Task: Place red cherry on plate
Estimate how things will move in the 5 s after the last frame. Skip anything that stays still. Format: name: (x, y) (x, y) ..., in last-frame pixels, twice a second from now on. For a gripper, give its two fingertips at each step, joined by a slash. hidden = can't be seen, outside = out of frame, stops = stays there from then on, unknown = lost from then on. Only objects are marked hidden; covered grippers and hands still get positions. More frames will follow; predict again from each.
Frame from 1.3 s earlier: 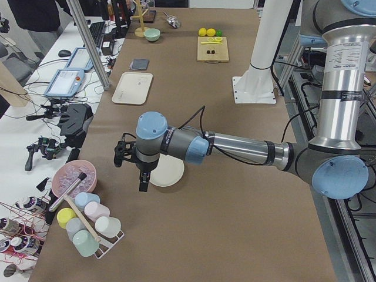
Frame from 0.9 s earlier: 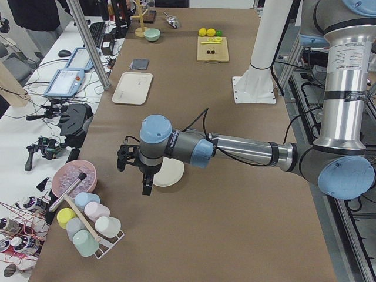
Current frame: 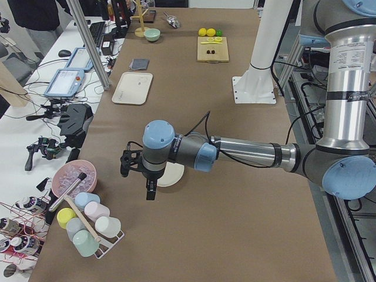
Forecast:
robot's left gripper: (150, 197)/(151, 175) (151, 198)/(152, 177) (152, 200)/(153, 179) (152, 201)/(153, 180) (152, 201)/(153, 180) (152, 201)/(153, 179) (151, 199)/(153, 178) (147, 194)/(151, 173) (147, 193)/(151, 174) (157, 197)/(161, 180) (163, 194)/(168, 178)

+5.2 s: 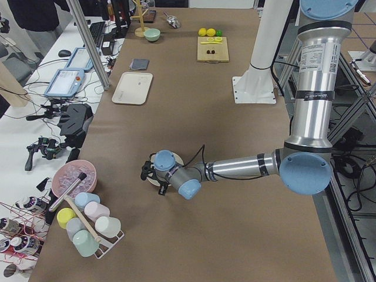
round cream plate: (166, 169) (160, 158) (154, 146) (150, 134) (157, 115) (165, 97) (178, 88) (182, 87) stops
robot's left gripper: (164, 193)/(168, 179) (165, 186)/(166, 183) (158, 178)/(159, 177) (143, 153)/(143, 152) (148, 125)/(148, 124) (169, 108)/(169, 107) (186, 97)/(186, 96) (191, 95)/(190, 94) (189, 97)/(189, 96) (183, 102)/(180, 93) (172, 107)/(171, 95)
robot's right gripper: outside outside outside (178, 1)/outside (175, 15)/(178, 11) (182, 23)/(185, 20) (186, 27)/(190, 23) (189, 32)/(193, 28) (192, 37)/(196, 32) (197, 42)/(200, 36) (203, 49)/(205, 42)

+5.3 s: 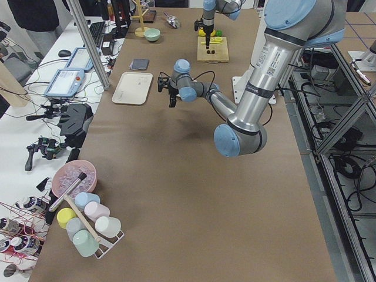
dark red cherry pair: (210, 52) (210, 52) (210, 52) (210, 51) (204, 52) (195, 55) (189, 64) (185, 79) (184, 88) stops
robot's left gripper: (170, 107)/(170, 95) (169, 107)/(169, 95) (169, 108)/(169, 96) (169, 108)/(169, 96) (167, 107)/(167, 95) (155, 112)/(156, 99) (146, 134)/(149, 121) (143, 155)/(147, 141) (140, 166)/(145, 150) (139, 170)/(145, 154) (138, 183)/(145, 165)
robot's right gripper: (207, 50)/(208, 43) (211, 52)/(211, 45) (213, 53)/(213, 47) (212, 51)/(212, 51) (209, 48)/(209, 48) (200, 51)/(200, 51) (186, 63)/(186, 63) (186, 79)/(186, 79) (186, 88)/(186, 88) (180, 81)/(179, 76) (175, 57)/(175, 50)

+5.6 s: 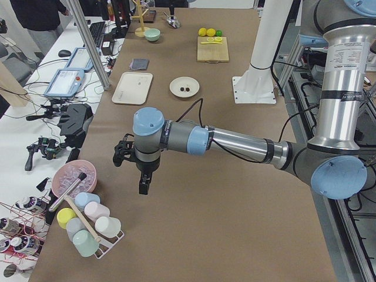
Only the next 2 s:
robot's left gripper: (145, 192)/(150, 172) (152, 200)/(156, 179) stops
robot's right gripper: (173, 20)/(172, 15) (179, 8)/(179, 3) (185, 4)/outside stops

